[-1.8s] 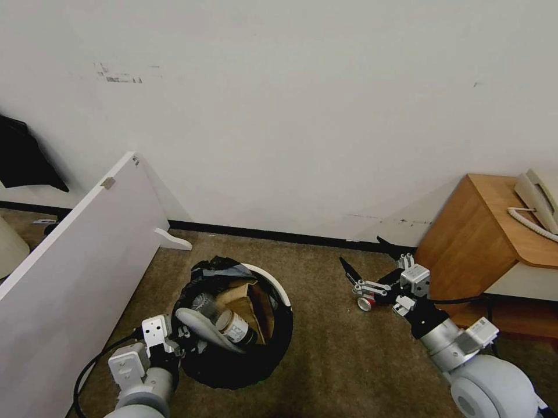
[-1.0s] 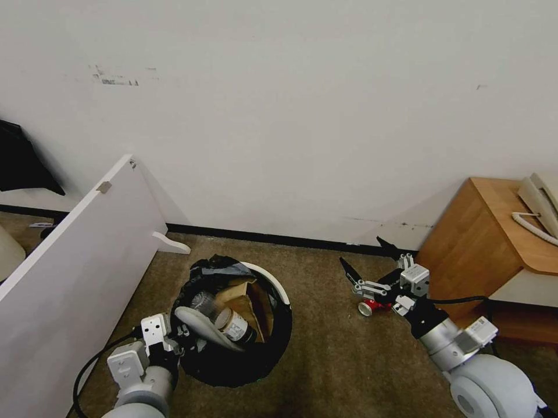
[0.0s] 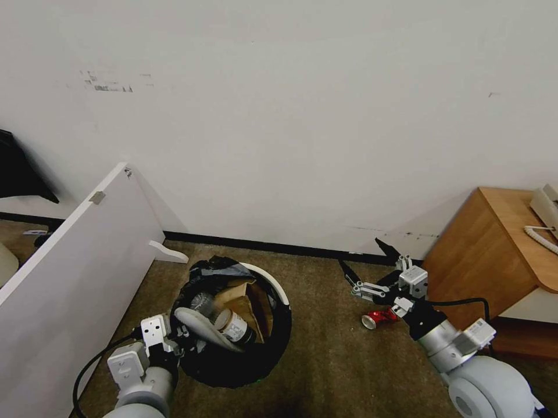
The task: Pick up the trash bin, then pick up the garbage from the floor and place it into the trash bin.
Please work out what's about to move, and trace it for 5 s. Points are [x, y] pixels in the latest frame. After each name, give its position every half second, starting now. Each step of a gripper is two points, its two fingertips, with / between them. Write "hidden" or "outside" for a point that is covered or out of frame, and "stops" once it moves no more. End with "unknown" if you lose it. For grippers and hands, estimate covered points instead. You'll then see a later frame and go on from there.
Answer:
trash bin with black liner: [231, 322] [231, 323] [231, 323] [231, 323] [233, 322] [235, 320] [237, 321] [243, 327] [246, 334] [247, 338] [248, 339]
crushed red soda can: [379, 318] [379, 319] [385, 331] [390, 346] stops
robot's left gripper: [182, 318]/[183, 318] [182, 318]/[182, 318] [183, 318]/[183, 318] [183, 318]/[183, 318] [183, 318]/[184, 318] [186, 316]/[186, 315] [189, 314]/[189, 314] [194, 316]/[194, 316] [196, 322]/[197, 322] [198, 327]/[198, 327] [199, 328]/[200, 328]
robot's right gripper: [378, 242]/[342, 262] [378, 242]/[342, 262] [377, 242]/[341, 262] [377, 242]/[341, 262] [378, 245]/[342, 264] [392, 254]/[357, 268] [403, 276]/[369, 274] [402, 312]/[371, 298] [386, 333]/[359, 311] [389, 335]/[365, 310] [403, 338]/[379, 311]

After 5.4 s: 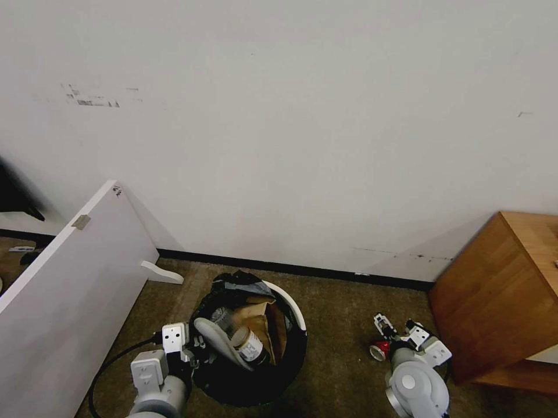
crushed red soda can: [390, 347] [390, 347] [390, 347] [390, 347] [390, 347] [390, 347] [388, 347] [384, 347] [390, 339] [399, 325] [403, 310]
robot's right gripper: [403, 341]/[380, 314] [411, 347]/[388, 319] [408, 355]/[386, 325] [403, 362]/[383, 332] [394, 362]/[376, 332] [393, 360]/[374, 331] [390, 357]/[377, 336] [382, 349]/[377, 341] [384, 345]/[379, 338] [399, 326]/[393, 318] [401, 308]/[394, 302]

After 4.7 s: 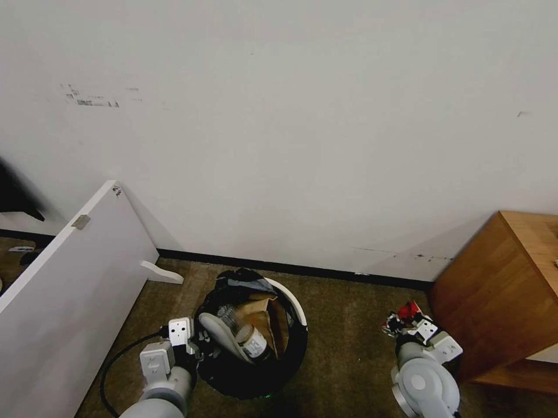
trash bin with black liner: [251, 334] [255, 341] [259, 349] [263, 349] [266, 343] [272, 337] [285, 333] [295, 330] [299, 325] [300, 322] [301, 321]
crushed red soda can: [402, 319] [403, 305] [404, 291] [393, 275] [373, 256] [356, 244] [340, 245] [326, 262] [316, 284] [311, 295] [308, 300]
robot's left gripper: [203, 323]/[203, 323] [208, 325]/[208, 325] [212, 330]/[213, 330] [217, 335]/[217, 335] [219, 328]/[219, 328] [227, 320]/[227, 320] [241, 318]/[241, 318] [254, 311]/[254, 311] [256, 306]/[256, 306] stops
robot's right gripper: [400, 322]/[393, 314] [405, 300]/[397, 295] [404, 285]/[395, 281] [392, 281]/[382, 278] [368, 257]/[358, 258] [350, 242]/[341, 245] [334, 243]/[326, 246] [321, 261]/[313, 266] [309, 285]/[301, 291] [306, 296]/[299, 301] [306, 302]/[298, 307]

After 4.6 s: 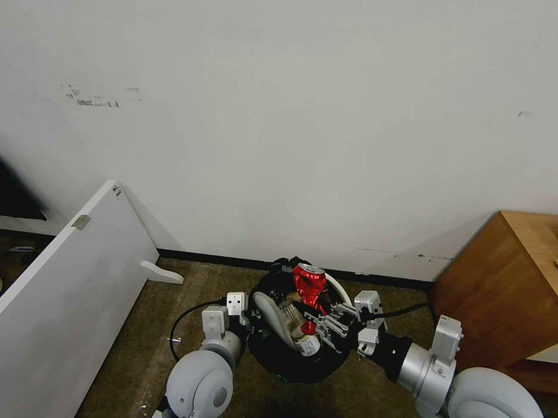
trash bin with black liner: [301, 321] [300, 321] [300, 321] [300, 320] [300, 320] [300, 321] [301, 323] [297, 321] [290, 320] [278, 319] [263, 320]
crushed red soda can: [310, 297] [307, 301] [305, 305] [303, 320] [306, 374] [300, 400] [295, 366] stops
robot's left gripper: [257, 304]/[257, 304] [258, 303]/[258, 303] [257, 303]/[257, 303] [256, 303]/[257, 303] [257, 303]/[257, 303] [257, 304]/[257, 304] [257, 306]/[258, 306] [254, 305]/[254, 305] [246, 305]/[246, 305] [232, 307]/[232, 307] [217, 310]/[217, 310]
robot's right gripper: [306, 298]/[298, 303] [305, 303]/[297, 308] [304, 308]/[296, 313] [309, 306]/[290, 317] [314, 305]/[288, 320] [314, 304]/[288, 319] [315, 301]/[289, 317] [316, 299]/[290, 315] [320, 291]/[293, 307] [332, 274]/[305, 288] [342, 269]/[315, 280]

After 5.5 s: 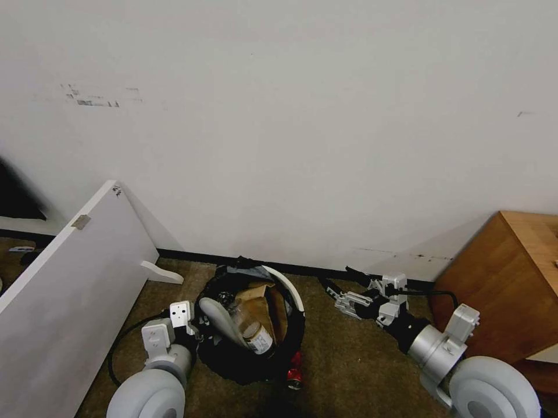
trash bin with black liner: [250, 321] [237, 318] [227, 315] [226, 312] [226, 310] [227, 308] stops
robot's left gripper: [204, 311]/[204, 310] [190, 310]/[190, 310] [180, 306]/[180, 306] [176, 301]/[176, 301] [179, 300]/[179, 300] [182, 300]/[182, 300] stops
robot's right gripper: [350, 270]/[322, 278] [353, 281]/[326, 288] [346, 304]/[320, 309] [341, 316]/[312, 319] [332, 339]/[302, 339] [328, 364]/[296, 361] [319, 353]/[288, 348] [308, 354]/[277, 349] [309, 357]/[279, 351] [308, 359]/[278, 352] [303, 358]/[286, 355]

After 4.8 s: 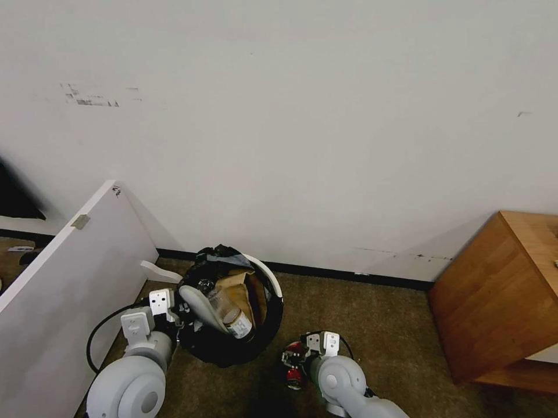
trash bin with black liner: [230, 307] [231, 307] [234, 307] [241, 315] [247, 322] [254, 327] [262, 320] [270, 313] [282, 313] [296, 314] [302, 311]
crushed red soda can: [295, 366] [292, 364] [294, 362] [315, 350] [337, 337] [352, 321] [342, 292] [332, 263] [324, 257] [315, 267] [304, 279]
robot's left gripper: [185, 298]/[185, 298] [185, 298]/[185, 298] [189, 299]/[189, 299] [198, 302]/[199, 301] [205, 308]/[205, 308] [211, 313]/[211, 313] [216, 306]/[216, 306] [226, 300]/[226, 300] [240, 301]/[240, 300] [253, 299]/[253, 299] [258, 296]/[258, 296]
robot's right gripper: [306, 358]/[283, 353] [298, 358]/[290, 356] [298, 356]/[294, 355] [321, 355]/[316, 354] [352, 342]/[347, 341] [358, 316]/[352, 315] [357, 284]/[352, 285] [341, 260]/[335, 261] [332, 251]/[326, 253] [322, 260]/[317, 262] [312, 272]/[307, 274]

